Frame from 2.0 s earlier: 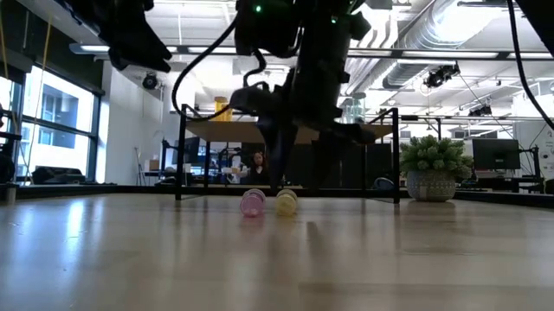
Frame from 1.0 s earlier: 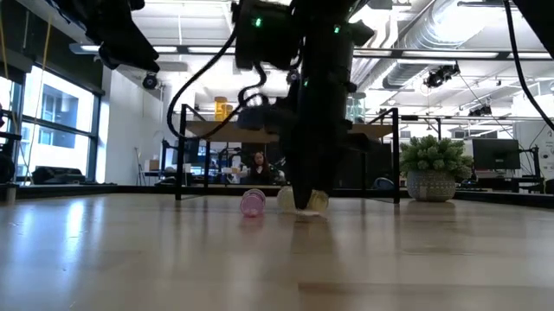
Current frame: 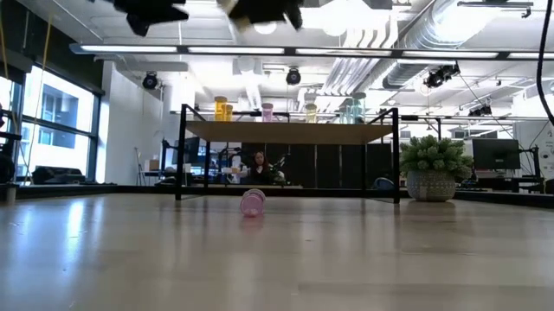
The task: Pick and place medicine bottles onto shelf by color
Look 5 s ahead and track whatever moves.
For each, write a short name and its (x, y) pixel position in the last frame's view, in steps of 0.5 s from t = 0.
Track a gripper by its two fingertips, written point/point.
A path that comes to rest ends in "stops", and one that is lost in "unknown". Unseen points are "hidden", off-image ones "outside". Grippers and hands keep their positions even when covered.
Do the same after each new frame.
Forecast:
small yellow medicine bottle: (233, 11) hidden hidden hidden hidden hidden (238, 10) (224, 40) (238, 53) (251, 66) (256, 65)
robot's left gripper: (188, 17)/(187, 4) outside outside outside outside outside (225, 2)/outside (226, 39)/(229, 37) (245, 68)/(248, 66) (254, 70)/(258, 68) (258, 62)/(261, 59)
robot's right gripper: (231, 17)/(235, 22) outside outside outside outside outside (245, 21)/(253, 26) (278, 2)/(281, 8) (269, 18)/(267, 28) (256, 41)/(253, 51) (254, 44)/(252, 54)

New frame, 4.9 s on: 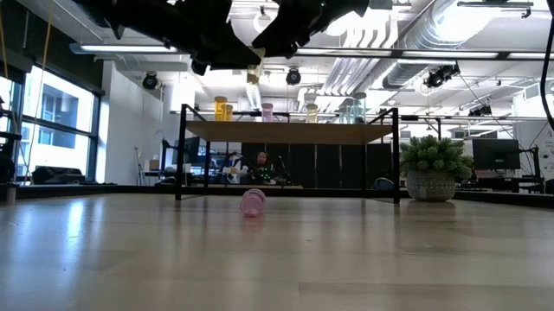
small yellow medicine bottle: (255, 66) (257, 63) (256, 65) (258, 67) (280, 56) (301, 83) (311, 103) (313, 110) stops
robot's right gripper: (254, 44)/(252, 54) (254, 44)/(252, 53) (253, 47)/(252, 53) (255, 52)/(255, 57) (277, 42)/(278, 46) (300, 71)/(302, 74) (306, 95)/(308, 98) (306, 103)/(308, 106) (307, 105)/(310, 107) (307, 106)/(311, 109) (304, 90)/(309, 94)

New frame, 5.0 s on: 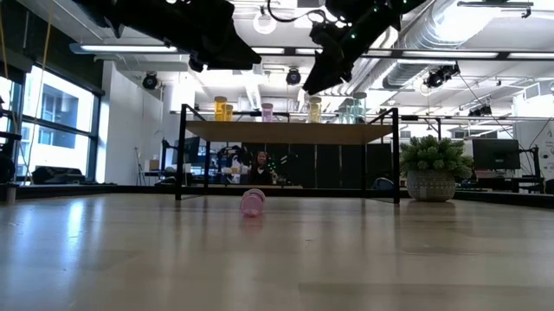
robot's left gripper: (252, 65)/(260, 61) (252, 66)/(260, 61) (221, 56)/(227, 47) (172, 67)/(169, 48) (53, 44)/outside outside outside outside outside outside outside
robot's right gripper: (304, 90)/(309, 94) (316, 73)/(319, 76) (315, 56)/(318, 62) (310, 29)/(312, 42) (310, 11)/(313, 26) outside/(313, 6) outside stops

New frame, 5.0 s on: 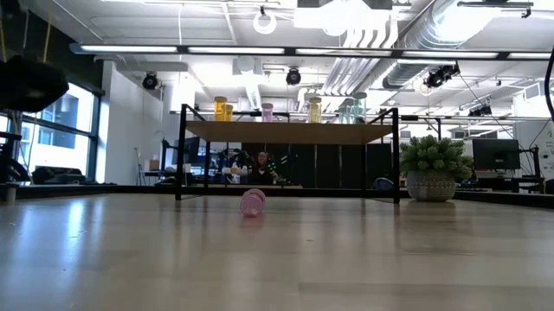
robot's left gripper: outside (60, 132)/outside (33, 135)/outside (21, 188)/outside outside outside (17, 217)/outside outside outside outside (50, 203)/(19, 215)

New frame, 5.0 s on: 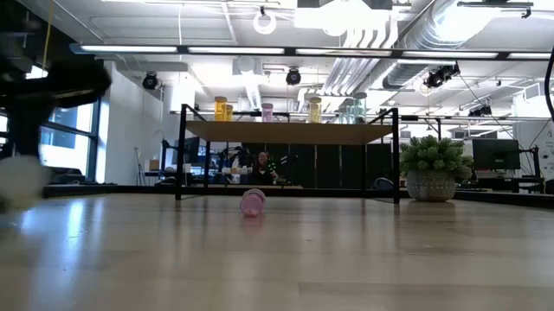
large yellow medicine bottle: (16, 183) (126, 124) (227, 69) (270, 33) (289, 12) (292, 10) (293, 5) (299, 1) (297, 1) (298, 2) (315, 7)
robot's left gripper: (50, 203)/(19, 215) (143, 159)/(136, 165) (229, 104)/(231, 104) (281, 53)/(287, 49) (295, 36)/(301, 31) (297, 38)/(303, 35) (297, 32)/(304, 28) (301, 25)/(308, 22) (301, 26)/(307, 23) (298, 28)/(310, 23) (280, 18)/(296, 13)

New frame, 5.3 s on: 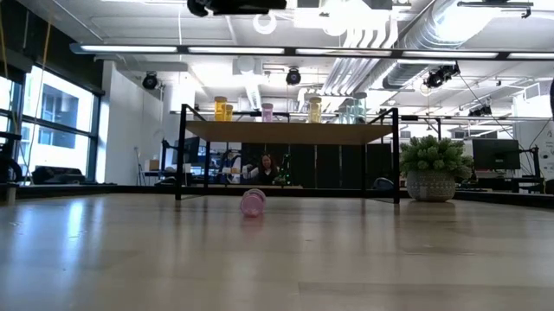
large yellow medicine bottle: (328, 10) (325, 46) (322, 82) (318, 95) (316, 104) stops
robot's left gripper: (270, 10)/(285, 7) (241, 3)/(255, 3) (236, 47)/(247, 43) (238, 55)/(248, 50) stops
robot's right gripper: outside (331, 10)/(335, 14) (314, 70)/(318, 73) (310, 83)/(313, 87) (309, 94)/(312, 98) (308, 98)/(311, 102) (309, 98)/(312, 102) (309, 99)/(312, 102) (309, 101)/(315, 105) (307, 99)/(312, 102) (308, 90)/(312, 95)

